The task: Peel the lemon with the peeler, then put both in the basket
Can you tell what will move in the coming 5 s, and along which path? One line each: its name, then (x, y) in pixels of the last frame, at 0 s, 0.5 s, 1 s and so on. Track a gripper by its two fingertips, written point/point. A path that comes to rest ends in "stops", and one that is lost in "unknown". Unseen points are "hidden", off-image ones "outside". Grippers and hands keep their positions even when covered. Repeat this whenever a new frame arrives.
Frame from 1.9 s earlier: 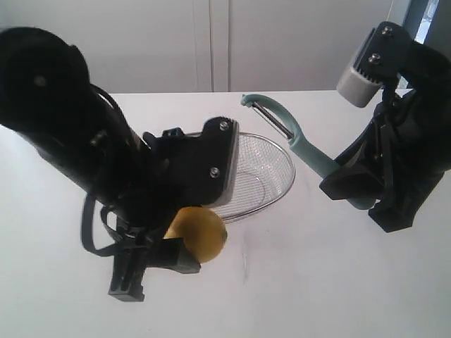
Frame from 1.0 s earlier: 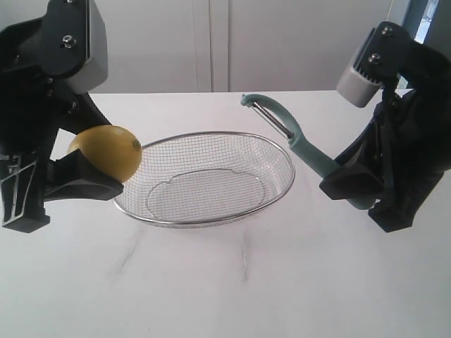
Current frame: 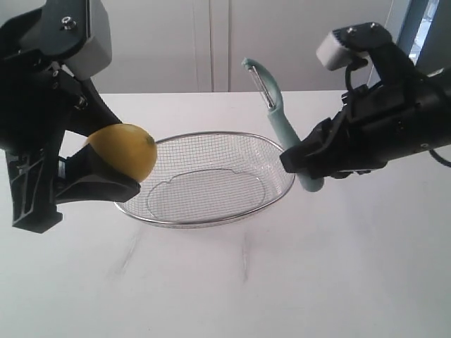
yellow lemon: (121, 154) (128, 146) (135, 138) (135, 136) (133, 134) (133, 137) (133, 136) (133, 135) stops
teal peeler: (283, 125) (233, 158) (183, 191) (173, 190) (173, 190) (173, 188) (173, 187) (175, 183) (175, 179) (177, 170) (175, 173)
robot's left gripper: (121, 141)/(133, 194) (133, 132)/(149, 183) (135, 128)/(156, 175) (133, 124)/(154, 172) (130, 123)/(150, 171) (131, 123)/(153, 170) (131, 122)/(153, 168) (131, 121)/(154, 168) stops
robot's right gripper: (282, 165)/(296, 157) (212, 204)/(225, 201) (169, 240)/(182, 235) (165, 228)/(179, 224) (166, 227)/(179, 224) (166, 226)/(180, 223) (166, 225)/(180, 221) (167, 222)/(181, 218) (168, 218)/(182, 214) (172, 206)/(187, 201) (171, 211)/(186, 207)

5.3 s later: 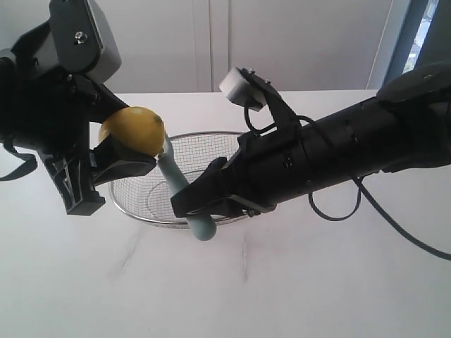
teal peeler: (175, 173) (185, 153) (212, 104) (201, 130) (189, 156) (181, 174) (187, 157) (217, 106) (268, 84) (268, 112) (230, 150)
robot's right gripper: (171, 210)/(186, 206) (178, 191)/(193, 189) (205, 148)/(220, 144) (236, 151)/(252, 147) (189, 221)/(204, 217) (178, 213)/(193, 210) (182, 196)/(197, 192) (207, 155)/(223, 151) (281, 105)/(300, 98) (273, 171)/(291, 166) (224, 195)/(239, 192)

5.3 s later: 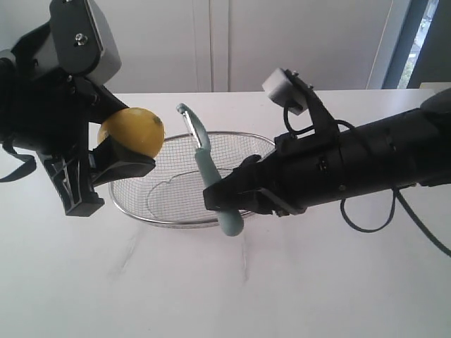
teal peeler: (209, 170) (185, 179) (171, 190) (175, 176) (183, 150) (217, 110) (282, 54) (309, 55) (289, 76) (267, 129) (242, 156)
robot's right gripper: (202, 203)/(216, 203) (169, 220)/(183, 221) (162, 219)/(175, 221) (166, 206)/(179, 208) (173, 188)/(186, 190) (184, 159)/(197, 160) (269, 88)/(284, 89) (295, 87)/(312, 87) (288, 108)/(303, 104) (272, 152)/(284, 141) (250, 176)/(260, 165)

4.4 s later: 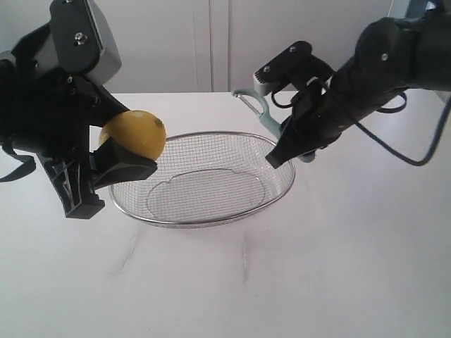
yellow lemon: (133, 137) (133, 137) (133, 138) (133, 138) (133, 139) (133, 139) (133, 139) (138, 110) (146, 73) (157, 65) (173, 100)
teal peeler: (273, 125) (241, 153) (246, 175) (250, 183) (250, 182) (229, 192) stops
oval wire mesh basket: (202, 179) (203, 179) (207, 180) (216, 183) stops
robot's left gripper: (131, 123)/(154, 170) (131, 124)/(154, 170) (131, 124)/(153, 171) (131, 125)/(153, 171) (131, 125)/(153, 171) (131, 125)/(153, 171) (131, 125)/(153, 171) (131, 125)/(153, 171) (132, 52)/(166, 94) (153, 54)/(188, 87) (167, 89)/(199, 116)
robot's right gripper: (281, 152)/(293, 141) (250, 174)/(260, 163) (256, 200)/(266, 189) (259, 205)/(269, 195) (257, 203)/(269, 194) (242, 164)/(268, 146) (299, 115)/(316, 102) (363, 136)/(363, 136) (369, 141)/(369, 141) stops

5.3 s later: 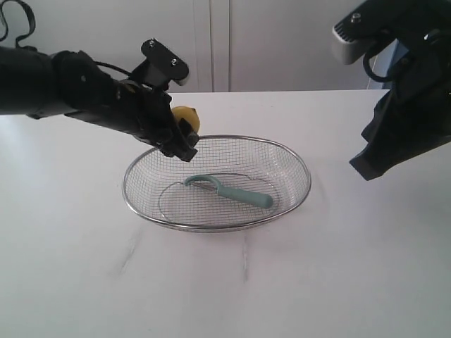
yellow lemon: (183, 121) (189, 167) (187, 175) (186, 180) (186, 188) (193, 190) stops
robot's left gripper: (174, 122)/(202, 142) (180, 167)/(207, 182) (180, 176)/(206, 191) (179, 180)/(205, 196) (179, 189)/(204, 205) (176, 182)/(209, 204) (176, 139)/(211, 162) (150, 124)/(159, 130) (63, 114)/(65, 116) outside outside

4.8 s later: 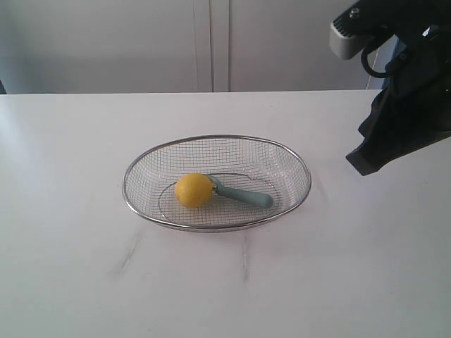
robot's left gripper: outside outside (5, 185)/(8, 186) outside outside stops
robot's right gripper: (369, 134)/(369, 134) (369, 134)/(369, 134) (368, 134)/(368, 134) (368, 133)/(368, 133) (367, 132)/(367, 132) (366, 130)/(366, 130) (369, 125)/(369, 125) (431, 113)/(431, 113) outside outside outside

